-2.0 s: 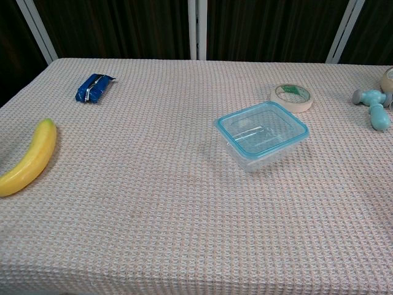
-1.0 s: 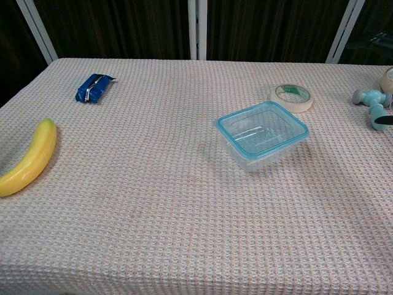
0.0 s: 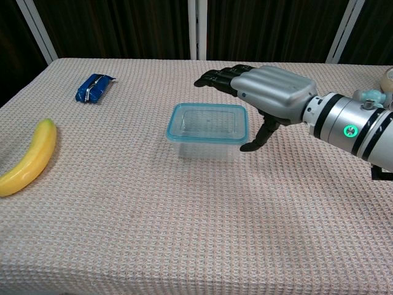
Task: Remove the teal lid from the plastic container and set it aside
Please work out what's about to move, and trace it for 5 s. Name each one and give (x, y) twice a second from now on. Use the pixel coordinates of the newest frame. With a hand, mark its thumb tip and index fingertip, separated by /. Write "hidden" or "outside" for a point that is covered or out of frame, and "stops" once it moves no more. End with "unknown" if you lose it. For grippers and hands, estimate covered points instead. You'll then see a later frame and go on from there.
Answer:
teal lid: (208, 123) (193, 123) (193, 123) (193, 123) (196, 122) (252, 106) (249, 108) (246, 107) (228, 107) (216, 112) (213, 112)
clear plastic container: (208, 133) (193, 132) (193, 132) (193, 132) (196, 132) (251, 116) (248, 117) (245, 117) (227, 117) (215, 121) (213, 122)
right robot hand: (241, 149)/(195, 85) (223, 152)/(176, 87) (251, 135)/(209, 74) (160, 112)/(140, 128) (160, 120)/(154, 138) (224, 89)/(219, 108) (240, 93)/(221, 88) (298, 104)/(255, 51) (247, 120)/(206, 71) (208, 100)/(182, 73) (227, 69)/(214, 89)

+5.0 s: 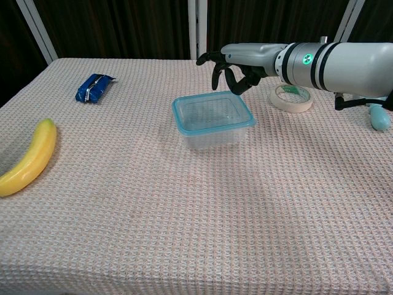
teal lid: (213, 112) (210, 125) (208, 133) (208, 133) (208, 133) (208, 130) (208, 131) (211, 127) (211, 128) (206, 128) (206, 129)
clear plastic container: (213, 122) (210, 134) (208, 142) (208, 142) (208, 142) (208, 139) (208, 140) (210, 136) (210, 137) (206, 136) (206, 138)
left robot hand: outside outside outside (174, 163)/(232, 98) (189, 160)/(230, 101) (187, 155)/(214, 100) (192, 159)/(212, 106) (195, 155)/(209, 106) (195, 155)/(208, 108) (191, 154)/(204, 107) (190, 156)/(203, 108)
right robot hand: (227, 69)/(214, 89) (232, 83)/(218, 104) (242, 92)/(223, 86) (318, 78)/(305, 25) (348, 84)/(330, 9) (344, 90)/(325, 19) (343, 96)/(323, 26) (338, 105)/(315, 43) (300, 143)/(279, 103) (251, 163)/(223, 127) (239, 159)/(214, 128)

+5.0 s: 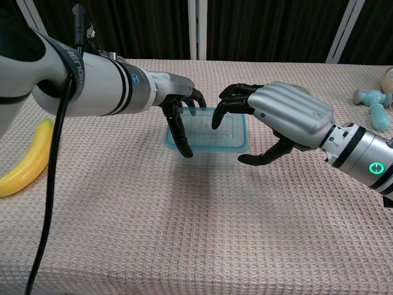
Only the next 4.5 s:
teal lid: (206, 129) (205, 129) (203, 127) (203, 126) (201, 118) (203, 112) (214, 82) (241, 37) (259, 59) (284, 96)
left robot hand: (190, 156)/(203, 108) (189, 157)/(202, 109) (186, 158)/(201, 109) (184, 158)/(199, 110) (180, 157)/(198, 107) (170, 147)/(190, 92) (138, 125)/(160, 67) (86, 99)/(103, 43) (46, 93)/(54, 36) outside
right robot hand: (239, 159)/(214, 128) (237, 156)/(216, 127) (236, 150)/(218, 124) (234, 143)/(222, 121) (227, 121)/(219, 117) (222, 116)/(214, 112) (236, 69)/(227, 66) (266, 18)/(259, 12) (281, 38)/(275, 19) (309, 73)/(295, 18)

